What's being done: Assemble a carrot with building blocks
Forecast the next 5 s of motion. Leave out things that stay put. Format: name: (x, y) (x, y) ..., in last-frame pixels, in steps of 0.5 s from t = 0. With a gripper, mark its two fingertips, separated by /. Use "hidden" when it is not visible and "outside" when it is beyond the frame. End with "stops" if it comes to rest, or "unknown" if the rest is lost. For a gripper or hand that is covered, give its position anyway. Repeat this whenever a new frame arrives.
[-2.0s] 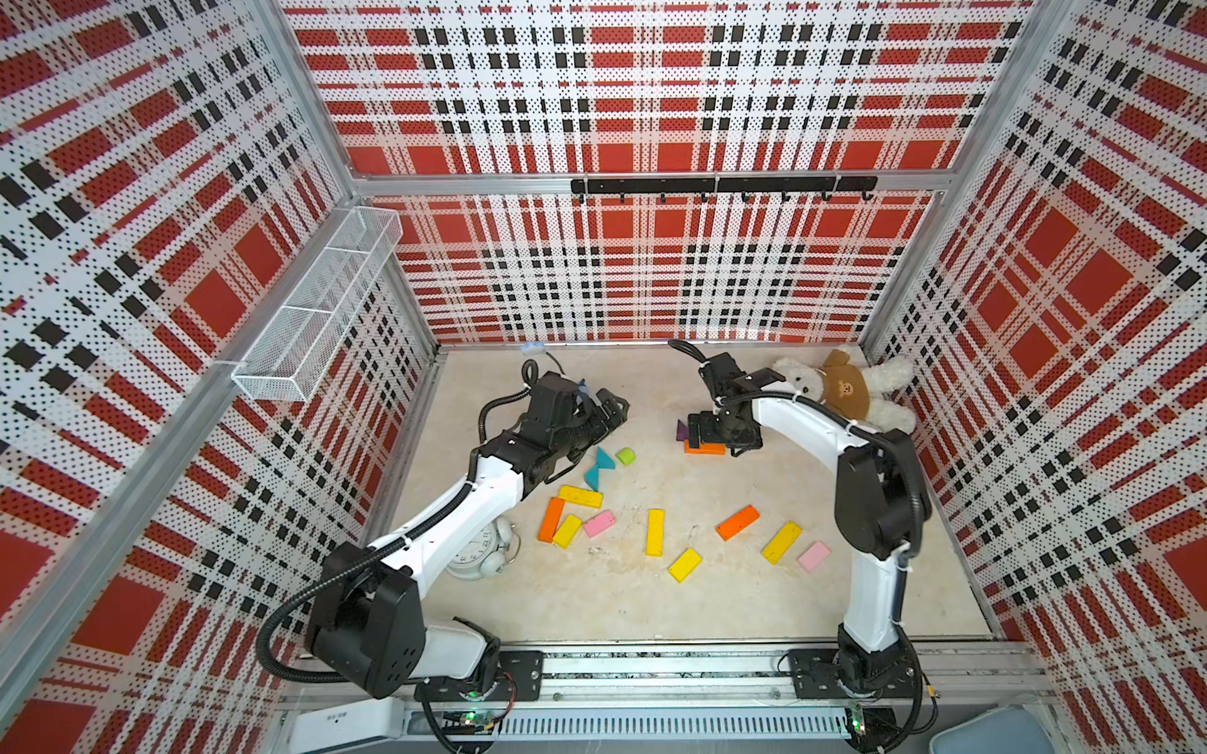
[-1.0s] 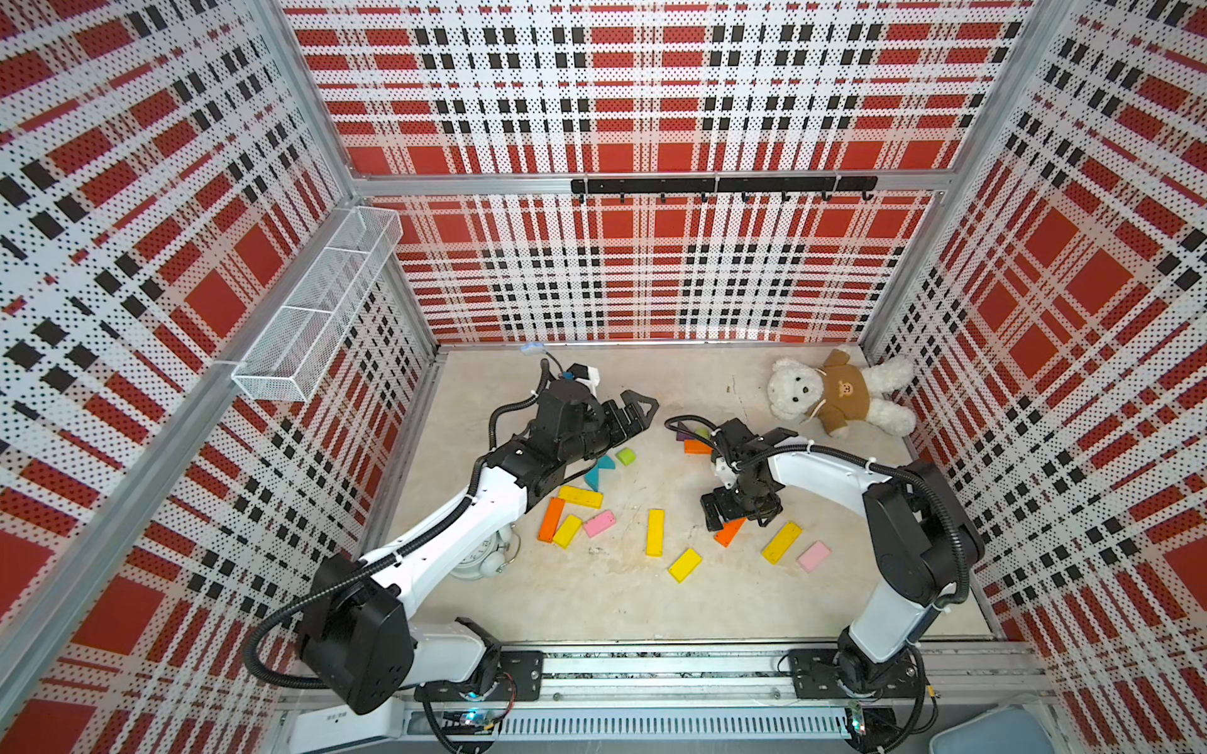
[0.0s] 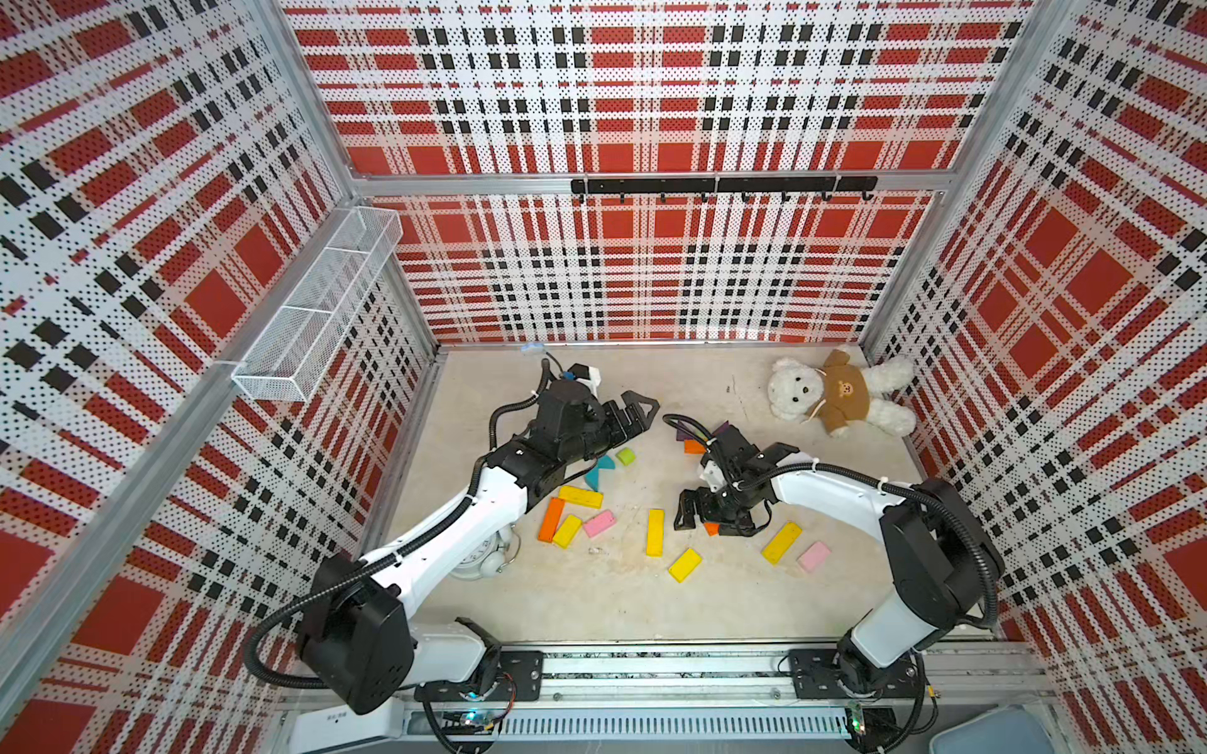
orange rectangular block: (726, 526) (728, 522) (731, 522) (732, 522) (734, 517) (713, 465) stops
robot's left gripper: (625, 426)/(659, 405) (627, 431)/(661, 410) (627, 431)/(662, 411) (627, 431)/(662, 411) (627, 431)/(661, 410) (574, 415)/(603, 385) (574, 419)/(602, 389) (585, 424)/(614, 395) stops
robot's right gripper: (675, 528)/(716, 533) (705, 522)/(748, 508) (706, 529)/(747, 512) (705, 532)/(745, 516) (709, 527)/(748, 515) (689, 470)/(728, 467) (689, 471)/(728, 471) (686, 465)/(725, 466) stops

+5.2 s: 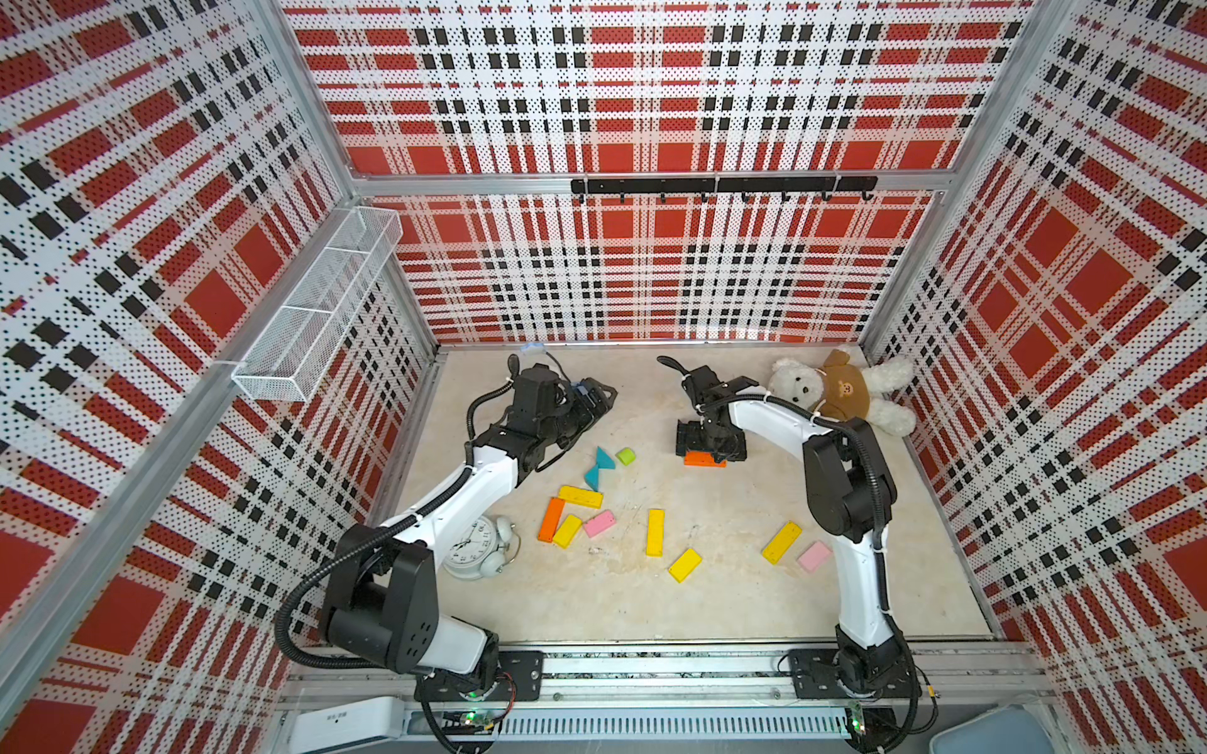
robot's left gripper: (588, 421)/(616, 392) (582, 416)/(610, 387) (478, 445)/(503, 405) (461, 502)/(484, 458) (468, 504)/(489, 461) (470, 504)/(490, 461) (470, 506)/(490, 463) (471, 506)/(490, 463) (471, 506)/(490, 463) (475, 504)/(493, 461) (492, 492)/(511, 454)
robot's right gripper: (684, 454)/(727, 458) (671, 445)/(715, 440) (602, 483)/(633, 456) (557, 507)/(581, 480) (542, 524)/(566, 492) (534, 539)/(556, 506) (537, 544)/(561, 504) (532, 549)/(557, 510) (532, 550)/(558, 511) (534, 546)/(560, 511) (540, 498)/(573, 472)

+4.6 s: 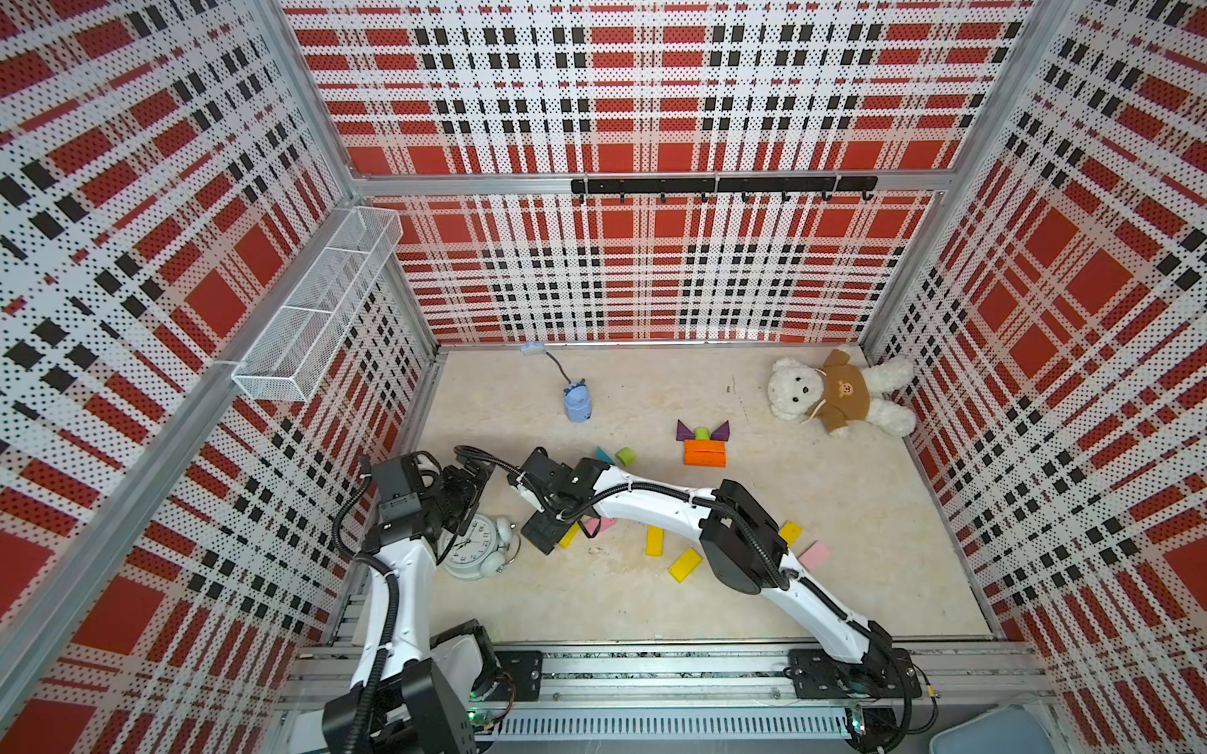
robot's left gripper: (478, 501)/(496, 459) (495, 490)/(516, 454) (509, 485)/(531, 451) (544, 443)/(571, 414) (564, 410)/(591, 381) (562, 420)/(588, 392) stops
robot's right gripper: (533, 542)/(560, 509) (546, 486)/(581, 462) (604, 463)/(643, 448) (682, 490)/(723, 487) (685, 482)/(725, 486) (686, 476)/(726, 481) (687, 473)/(726, 478) (684, 468)/(723, 473) (684, 468)/(725, 472) (685, 470)/(728, 473) (681, 460)/(725, 461)

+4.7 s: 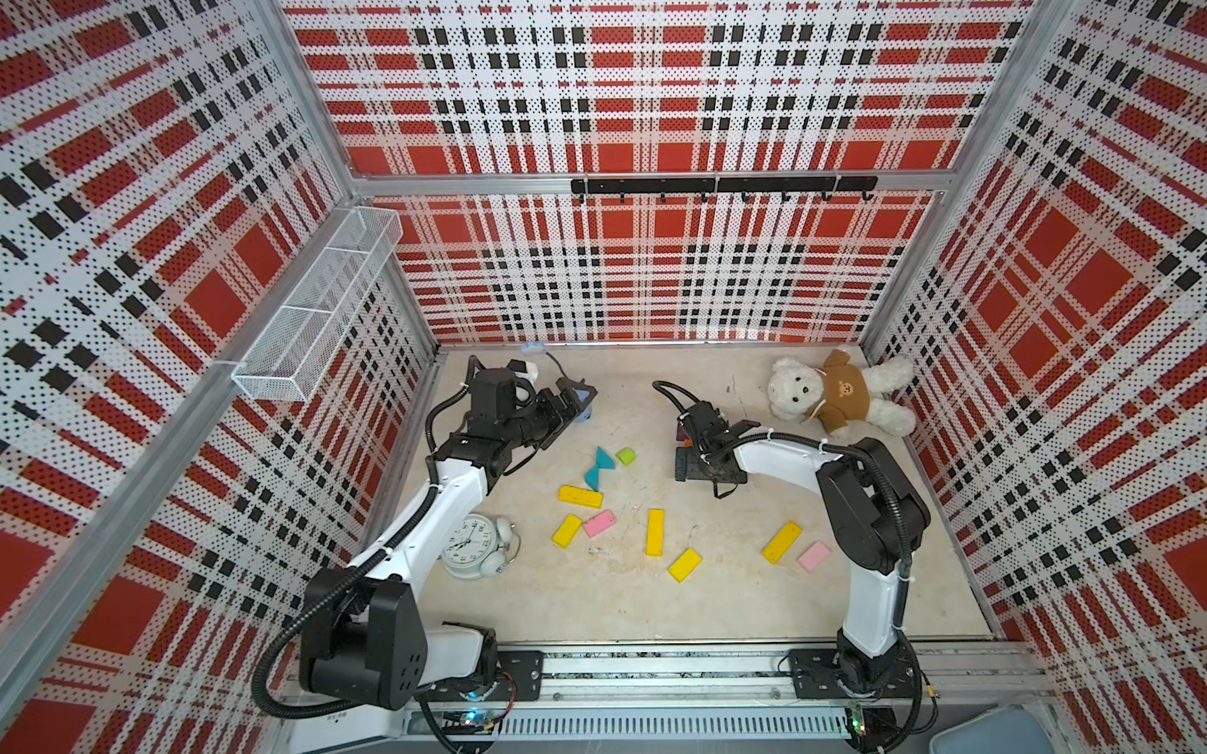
robot's left gripper: (571, 419)/(596, 392) (581, 423)/(608, 397) (590, 456)/(613, 424) (582, 446)/(601, 412) (553, 440)/(568, 402) (545, 437)/(558, 399) (543, 437)/(556, 399) (543, 436)/(557, 399) (543, 436)/(557, 398) (544, 436)/(557, 398) (558, 439)/(572, 402)
robot's right gripper: (684, 469)/(727, 472) (677, 468)/(717, 463) (690, 549)/(722, 529) (672, 572)/(703, 546) (599, 533)/(634, 508) (583, 530)/(615, 510) (585, 527)/(607, 514) (580, 530)/(614, 511) (582, 538)/(612, 520) (595, 528)/(620, 512) (651, 478)/(678, 471)

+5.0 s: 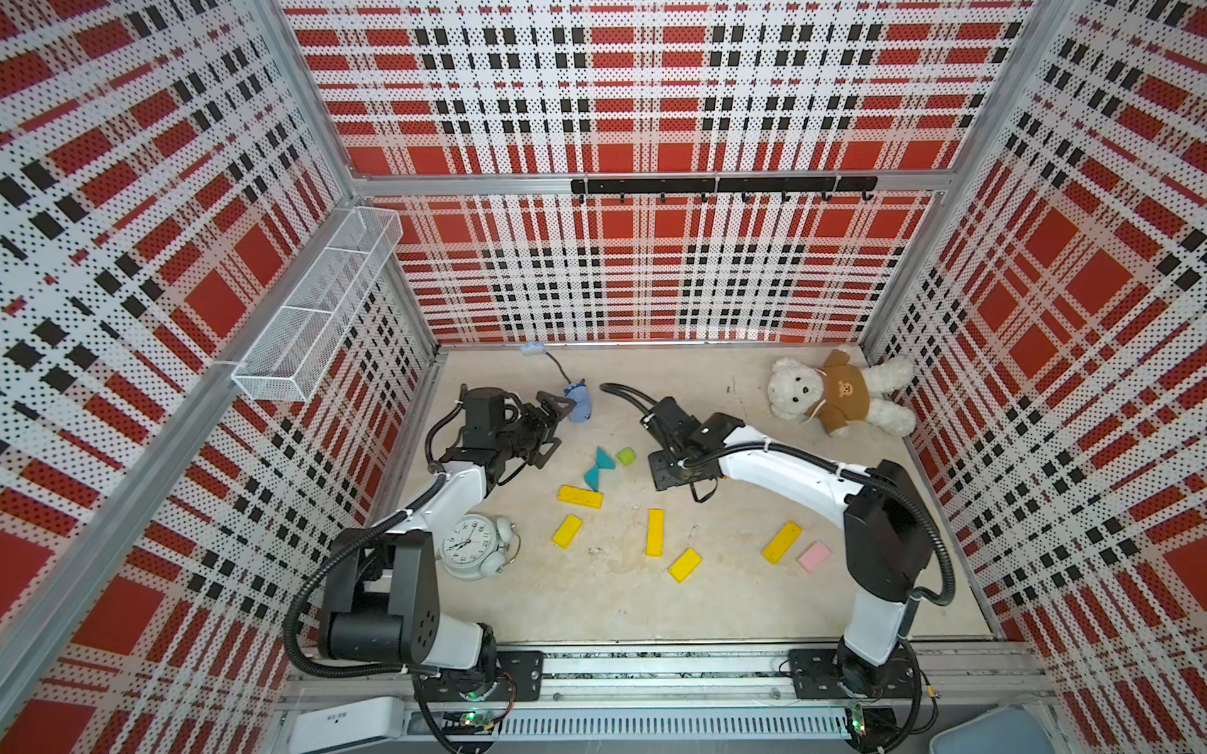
pink rectangular block: (815, 556) (815, 556) (815, 556) (815, 556) (815, 556) (815, 556) (815, 556) (815, 556) (806, 565) (796, 575) (786, 585)
robot's left gripper: (561, 440)/(576, 403) (600, 456)/(619, 422) (600, 456)/(620, 422) (600, 457)/(620, 423) (600, 457)/(620, 424) (600, 457)/(620, 424) (608, 460)/(630, 428) (658, 490)/(686, 466) stops
robot's right gripper: (657, 476)/(684, 470) (697, 490)/(725, 490) (693, 489)/(720, 489) (692, 486)/(718, 487) (693, 485)/(720, 486) (691, 484)/(724, 486) (705, 474)/(744, 477) (779, 512)/(820, 529) (778, 534)/(819, 554) (761, 557)/(804, 576) (758, 589)/(805, 602)

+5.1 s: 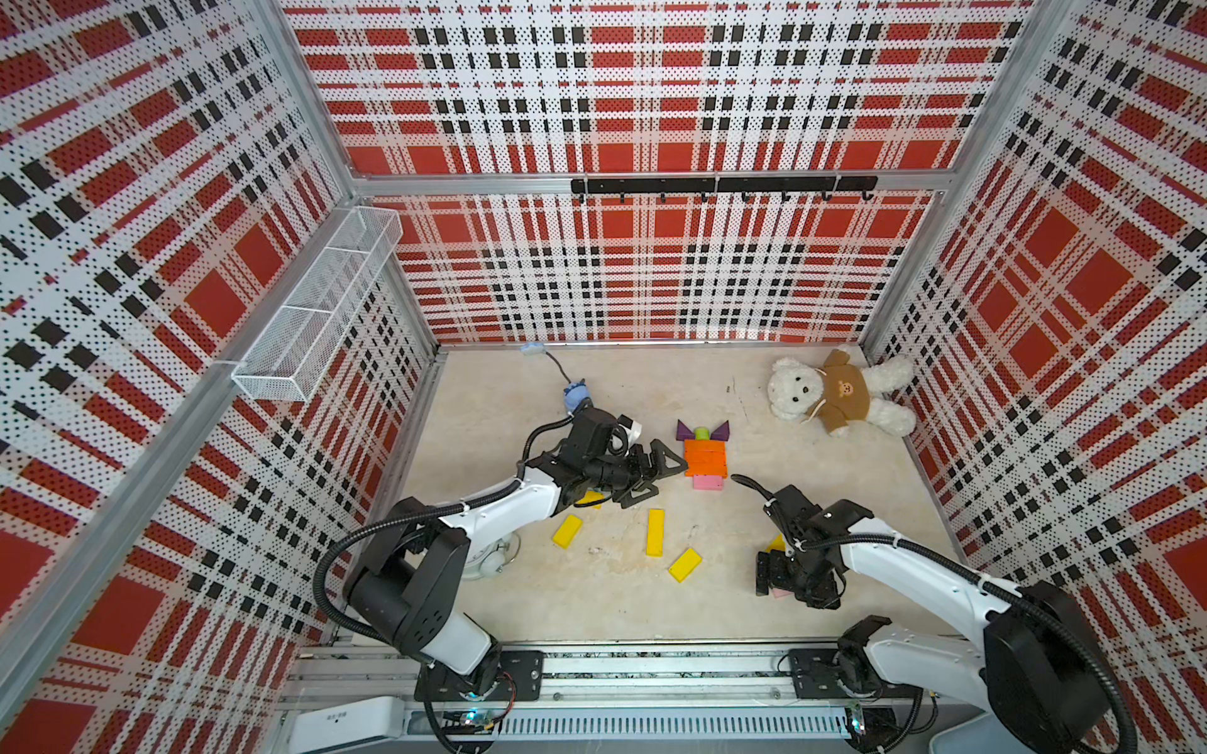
pink rectangular block: (785, 586) (786, 588) (786, 586) (781, 586) (775, 585) (769, 584) (766, 581) (764, 564) (749, 543) (731, 521) (713, 500)
robot's left gripper: (659, 491)/(688, 467) (659, 491)/(688, 467) (659, 491)/(688, 467) (660, 491)/(688, 467) (660, 491)/(688, 467) (660, 491)/(688, 467) (660, 492)/(689, 468) (659, 490)/(687, 466) (604, 447)/(624, 416) (590, 440)/(609, 407) (594, 441)/(614, 409)
robot's right gripper: (758, 592)/(806, 604) (769, 588)/(815, 596) (770, 579)/(814, 588) (760, 573)/(801, 584) (754, 574)/(789, 585) (752, 577)/(787, 588) (746, 575)/(783, 585) (749, 571)/(781, 579) (707, 505)/(737, 507) (695, 500)/(723, 502) (692, 497)/(721, 499)

